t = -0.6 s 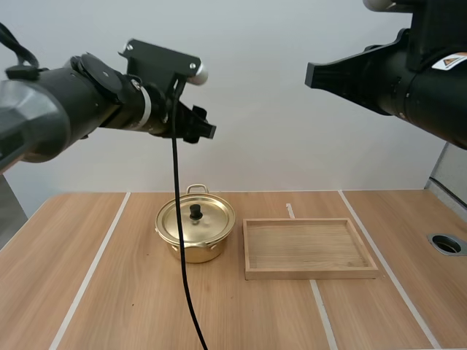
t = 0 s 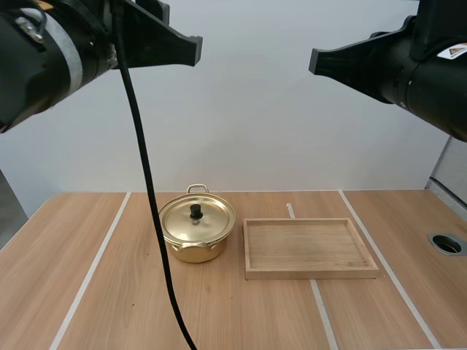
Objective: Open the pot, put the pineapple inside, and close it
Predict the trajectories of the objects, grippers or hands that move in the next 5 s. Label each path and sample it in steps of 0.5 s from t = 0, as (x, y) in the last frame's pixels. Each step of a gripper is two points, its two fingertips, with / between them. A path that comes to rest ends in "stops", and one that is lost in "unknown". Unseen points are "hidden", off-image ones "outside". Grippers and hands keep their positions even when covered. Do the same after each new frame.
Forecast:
robot's left gripper: (124, 8)/(163, 17) outside (78, 22)/(79, 22) (84, 35)/(84, 36) (127, 171)/(127, 171) (143, 233)/(144, 233) (146, 248)/(146, 248) stops
robot's right gripper: (358, 54)/(358, 54) (348, 57)/(348, 57) (326, 76)/(326, 76) (325, 79)/(325, 79) (329, 190)/(329, 190) (337, 241)/(337, 241) (340, 278)/(340, 278) (334, 263)/(334, 263) (325, 261)/(325, 261) stops

